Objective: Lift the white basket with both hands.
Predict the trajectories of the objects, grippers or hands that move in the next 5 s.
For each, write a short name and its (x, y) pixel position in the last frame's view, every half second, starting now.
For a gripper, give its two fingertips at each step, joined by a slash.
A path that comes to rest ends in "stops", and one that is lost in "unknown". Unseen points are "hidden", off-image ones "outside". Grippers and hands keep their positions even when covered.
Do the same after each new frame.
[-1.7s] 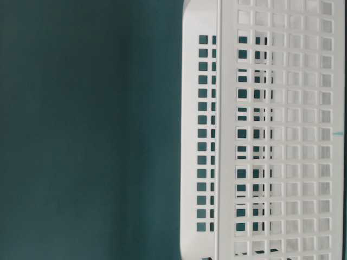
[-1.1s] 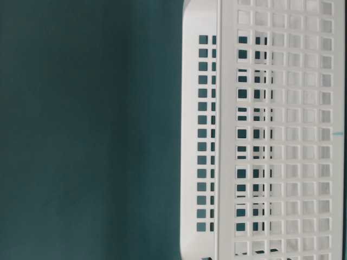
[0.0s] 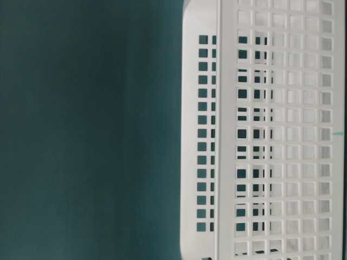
white perforated plastic basket: (263, 129) (263, 129) (263, 129) (263, 129) (263, 129) (263, 129) (263, 128) (262, 127) (242, 127) (144, 132) (43, 118)
left gripper: outside outside outside outside outside (262, 230)/(254, 228) (263, 235)/(248, 233) (266, 240)/(246, 239) (248, 247)/(226, 246) (151, 257)/(131, 258) (62, 255)/(41, 256)
right gripper: outside outside outside outside outside (258, 29)/(250, 32) (264, 20)/(249, 26) (266, 11)/(249, 18) (250, 5)/(231, 13) (160, 8)/(140, 15) (70, 4)/(49, 10)

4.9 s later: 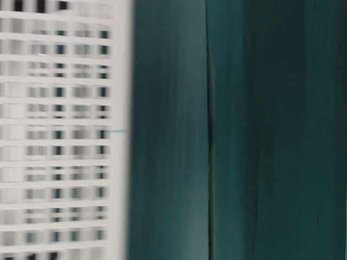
white perforated plastic basket: (49, 130) (19, 72) (1, 38) hidden hidden hidden hidden (128, 124) (211, 135) (250, 133) (258, 132)
left gripper: (62, 255)/(41, 256) outside outside outside outside outside outside (125, 248)/(105, 250) (209, 256)/(191, 253) (245, 250)/(228, 247) (253, 251)/(236, 248)
right gripper: (70, 4)/(49, 10) outside outside outside outside outside outside outside (209, 13)/(193, 18) (253, 11)/(240, 19) (263, 6)/(252, 14)

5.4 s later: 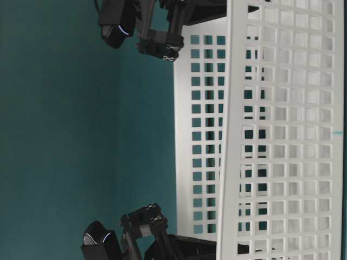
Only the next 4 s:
white perforated plastic basket: (262, 130) (264, 129) (263, 129) (262, 129) (253, 125) (262, 129) stops
left gripper: (260, 250)/(242, 247) (261, 250)/(243, 247) (252, 229)/(242, 227) (243, 213)/(240, 211) (243, 234)/(238, 233) (220, 238)/(217, 236) (175, 256)/(171, 255) outside outside
right gripper: (271, 1)/(259, 8) (271, 9)/(257, 13) (259, 32)/(251, 35) (251, 50)/(247, 52) (261, 31)/(257, 32) (235, 28)/(232, 30) (187, 8)/(183, 10) outside outside

